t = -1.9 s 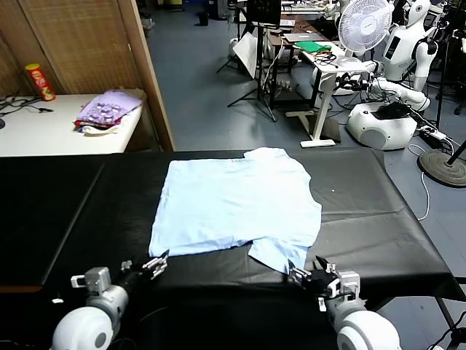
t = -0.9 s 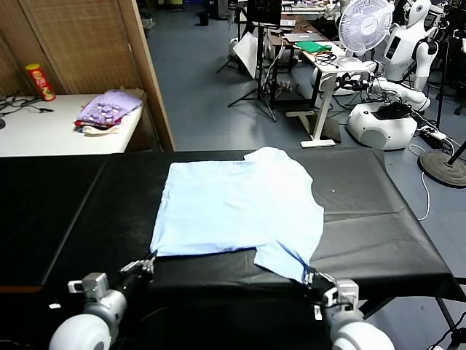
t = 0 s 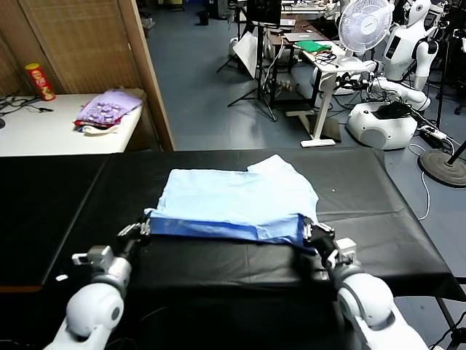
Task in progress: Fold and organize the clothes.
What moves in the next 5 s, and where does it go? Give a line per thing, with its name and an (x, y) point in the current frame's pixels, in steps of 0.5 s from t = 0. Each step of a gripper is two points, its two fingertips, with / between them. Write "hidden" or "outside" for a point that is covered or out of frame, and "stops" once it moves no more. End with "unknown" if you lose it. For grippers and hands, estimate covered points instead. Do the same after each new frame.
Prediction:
light blue T-shirt: (238, 202) (239, 202) (240, 202) (240, 203) (236, 212) (232, 222) (232, 222) (232, 222) (232, 222) (230, 219) (231, 230)
robot's left gripper: (154, 212)/(156, 211) (148, 211)/(162, 211) (145, 231)/(169, 229) (149, 236)/(152, 236) (138, 261)/(142, 261) (122, 235)/(151, 234) (142, 197)/(165, 194) (148, 195)/(170, 192) (163, 193)/(165, 193) (155, 186)/(157, 185) (151, 214)/(154, 214)
robot's right gripper: (297, 203)/(295, 204) (318, 219)/(293, 228) (315, 236)/(306, 238) (315, 243)/(313, 244) (315, 250)/(306, 252) (326, 194)/(300, 198) (296, 169)/(274, 173) (286, 173)/(267, 177) (277, 167)/(275, 167) (289, 171)/(288, 171) (298, 204)/(296, 204)

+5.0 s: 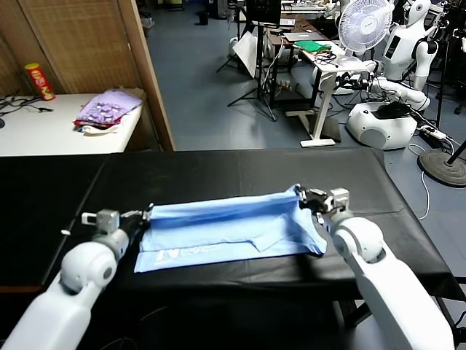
light blue T-shirt: (231, 230) (231, 235) (231, 233) (231, 230) (229, 227) (229, 226) (231, 226) (171, 227) (191, 225) (197, 226) (201, 227)
robot's left gripper: (151, 214)/(154, 214) (146, 231)/(157, 233) (146, 224)/(169, 221) (156, 214)/(158, 214) (144, 204)/(160, 204) (131, 225)/(157, 220) (151, 232)/(154, 231) (88, 218)/(91, 218) (182, 218)/(185, 218) (218, 212)/(221, 212) (196, 207)/(218, 205)
robot's right gripper: (298, 204)/(296, 204) (317, 202)/(298, 207) (316, 197)/(296, 199) (309, 198)/(307, 198) (316, 197)/(297, 198) (315, 193)/(290, 196) (314, 192)/(288, 196) (312, 194)/(286, 198) (322, 201)/(294, 204) (319, 202)/(292, 205) (315, 201)/(288, 204)

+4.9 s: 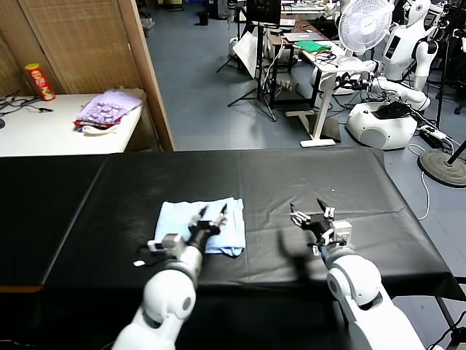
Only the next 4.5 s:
light blue T-shirt: (201, 227) (201, 227) (199, 227) (154, 222) (122, 218) (180, 223) (189, 228) (197, 224) (206, 219) (206, 219)
robot's left gripper: (211, 210)/(228, 209) (152, 222)/(172, 214) (161, 228)/(166, 225) (108, 209)/(111, 209) (115, 198)/(118, 198) (214, 212)/(228, 216) (194, 203)/(223, 211) (167, 207)/(196, 212) (153, 223)/(181, 226) (127, 256)/(157, 256)
robot's right gripper: (316, 200)/(290, 203) (311, 201)/(285, 205) (311, 200)/(285, 204) (315, 203)/(289, 206) (313, 207)/(286, 210) (289, 219)/(264, 224) (251, 221)/(229, 224) (233, 206)/(230, 207) (278, 194)/(260, 206) (323, 231)/(294, 239)

